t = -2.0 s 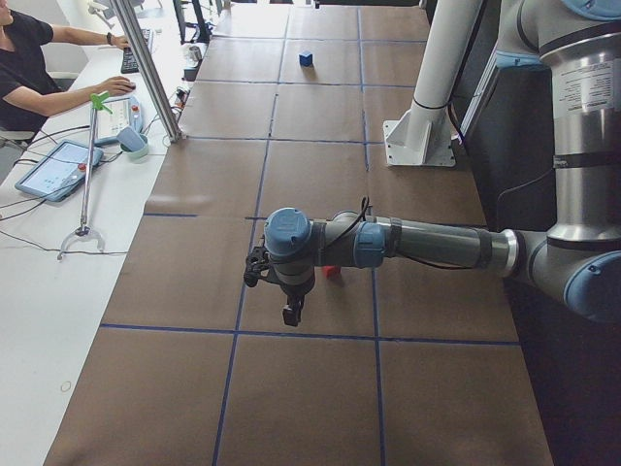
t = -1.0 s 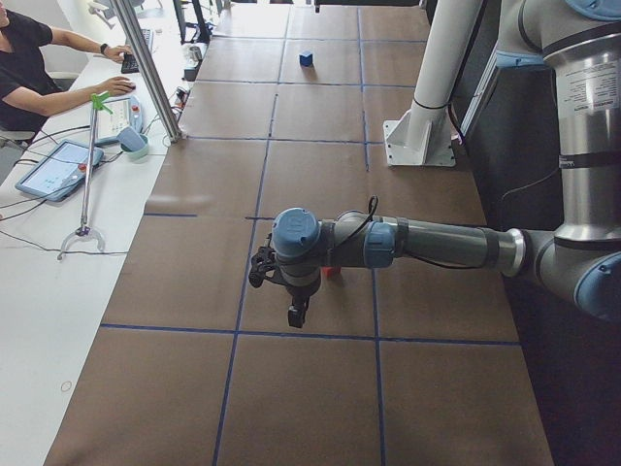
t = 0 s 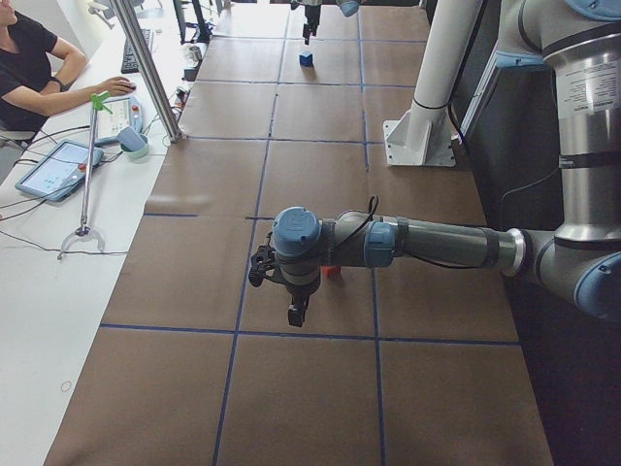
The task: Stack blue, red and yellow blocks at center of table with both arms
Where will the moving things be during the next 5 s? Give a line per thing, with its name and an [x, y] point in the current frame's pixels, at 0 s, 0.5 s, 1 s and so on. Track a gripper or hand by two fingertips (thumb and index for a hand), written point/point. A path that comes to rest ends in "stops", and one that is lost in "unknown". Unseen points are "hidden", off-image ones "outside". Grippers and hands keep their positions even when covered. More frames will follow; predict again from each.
blue block: [306, 59] [306, 59] [306, 59] [306, 59] [306, 59] [304, 69] [302, 87] [300, 105] [299, 118] [299, 127] [299, 135]
hand on the left: [52, 93]/[46, 92] [84, 72]/[87, 70] [87, 64]/[92, 63] [75, 64]/[76, 65] [63, 63]/[60, 66] [58, 63]/[53, 67] stops
hand on the right: [126, 81]/[136, 84] [103, 64]/[112, 70] outside outside outside outside outside outside outside outside outside
robot's left gripper: [301, 320]/[310, 286] [301, 318]/[310, 284] [301, 316]/[310, 282] [300, 311]/[309, 278] [299, 308]/[309, 274] [302, 308]/[312, 274] [304, 308]/[313, 274] [302, 306]/[312, 273] stops
robot's right gripper: [308, 44]/[315, 35] [302, 51]/[310, 43] [302, 58]/[311, 49] [304, 58]/[312, 50] [305, 60]/[313, 51] [305, 61]/[310, 56] [298, 73]/[302, 68] [301, 103]/[304, 97] [296, 131]/[299, 124] [297, 140]/[300, 132] [299, 140]/[301, 132]

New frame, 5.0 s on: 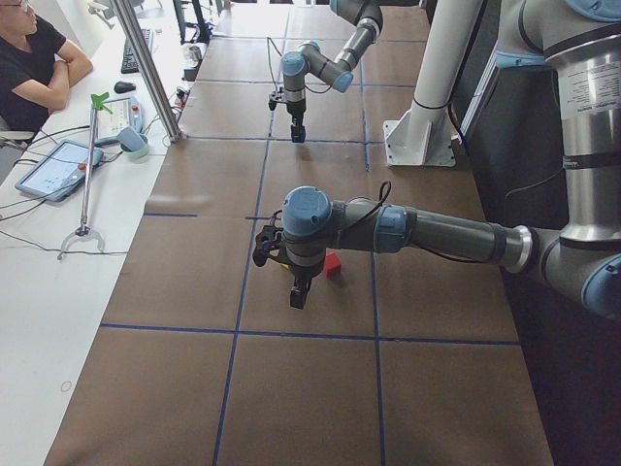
red block: [330, 265] [330, 265] [330, 265] [330, 265] [330, 265] [330, 265] [330, 265] [329, 261] [326, 227] [319, 182] [312, 157]
robot's left gripper: [301, 302]/[312, 268] [301, 300]/[311, 267] [303, 287]/[311, 255] [317, 262]/[316, 236] [326, 263]/[317, 240] [331, 272]/[319, 250] [337, 280]/[326, 258] [337, 276]/[329, 260] [328, 239]/[323, 226] [319, 174]/[317, 162] [306, 139]/[307, 130]
robot's right gripper: [299, 140]/[301, 132] [300, 141]/[302, 130] [298, 115]/[301, 104] [301, 86]/[303, 76] [307, 77]/[308, 67] [310, 74]/[310, 65] [310, 74]/[311, 64] [310, 73]/[311, 64] [309, 67]/[310, 58] [302, 46]/[304, 38] [301, 39]/[303, 32]

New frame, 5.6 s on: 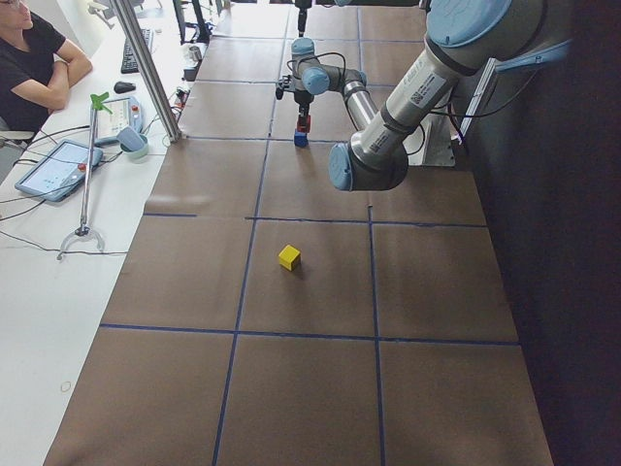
robot's left gripper: [305, 131]/[306, 123] [302, 131]/[304, 123] [301, 133]/[303, 124] [301, 133]/[303, 123] [294, 119]/[297, 104] [283, 129]/[288, 112] [282, 177]/[294, 161] [283, 222]/[298, 206] [283, 248]/[299, 230] [282, 258]/[298, 239] [281, 262]/[297, 243]

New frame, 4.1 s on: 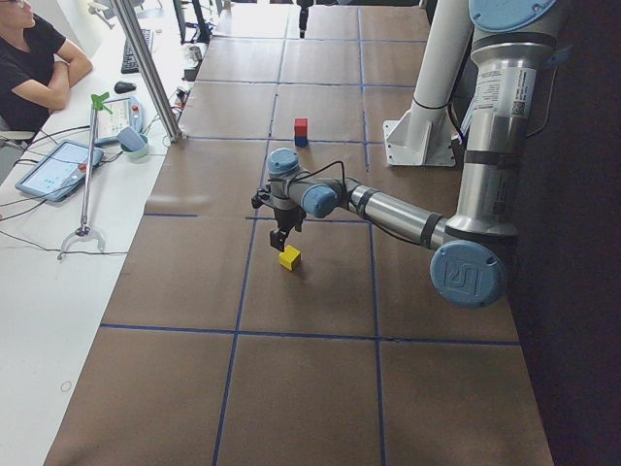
yellow block: [290, 257] [290, 257] [290, 257] [290, 257] [290, 228] [290, 196] [289, 165] [297, 141] [307, 118] stops
robot's left gripper: [283, 251]/[299, 233] [282, 259]/[297, 240] [281, 262]/[297, 243] [281, 266]/[296, 246] [281, 267]/[296, 249] [286, 255]/[294, 243] [284, 181]/[288, 168] [297, 130]/[298, 119] [308, 120]/[308, 111] [304, 122]/[305, 113] [302, 122]/[303, 113]

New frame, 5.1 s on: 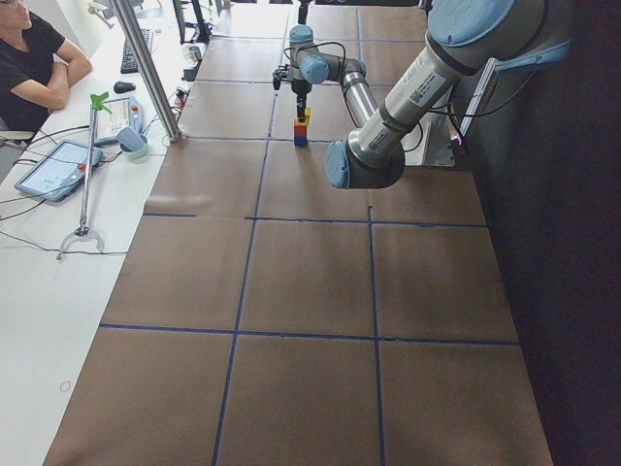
robot's left gripper: [302, 122]/[303, 113] [301, 121]/[302, 113] [301, 122]/[302, 112] [295, 116]/[296, 101] [286, 120]/[289, 101] [286, 180]/[297, 159] [284, 261]/[301, 236] [305, 321]/[317, 289] [311, 329]/[317, 295] stops
robot's right gripper: [302, 33]/[304, 26] [302, 34]/[304, 26] [302, 34]/[304, 27] [302, 34]/[304, 27] [299, 31]/[301, 23] [297, 19]/[298, 11] [305, 8]/[304, 0] outside outside outside [315, 1]/outside

